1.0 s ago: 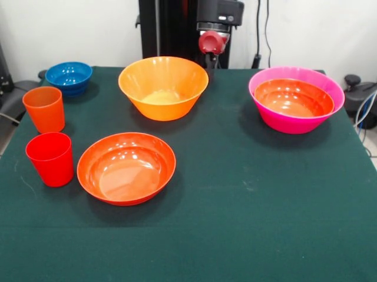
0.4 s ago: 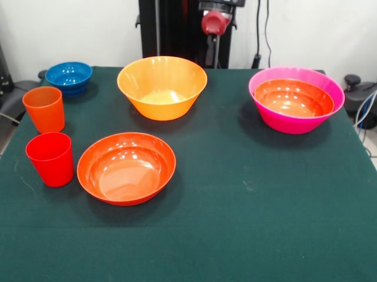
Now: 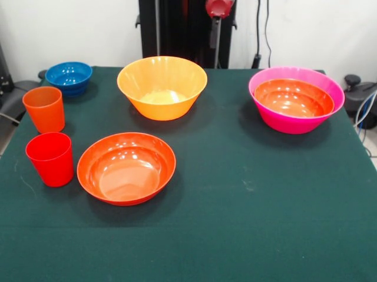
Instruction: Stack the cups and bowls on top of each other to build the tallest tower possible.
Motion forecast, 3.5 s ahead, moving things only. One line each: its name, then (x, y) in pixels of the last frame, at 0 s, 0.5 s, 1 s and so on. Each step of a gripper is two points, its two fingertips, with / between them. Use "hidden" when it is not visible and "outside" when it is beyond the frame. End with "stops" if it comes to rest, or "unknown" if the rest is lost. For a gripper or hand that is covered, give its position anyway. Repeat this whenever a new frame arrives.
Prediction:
gripper: (213, 48)/(212, 46) (223, 43)/(218, 40) (225, 53)/(215, 54) (220, 61)/(204, 64) (211, 50)/(191, 52) (186, 54)/(167, 53) (177, 70)/(157, 68) (169, 78)/(150, 75)

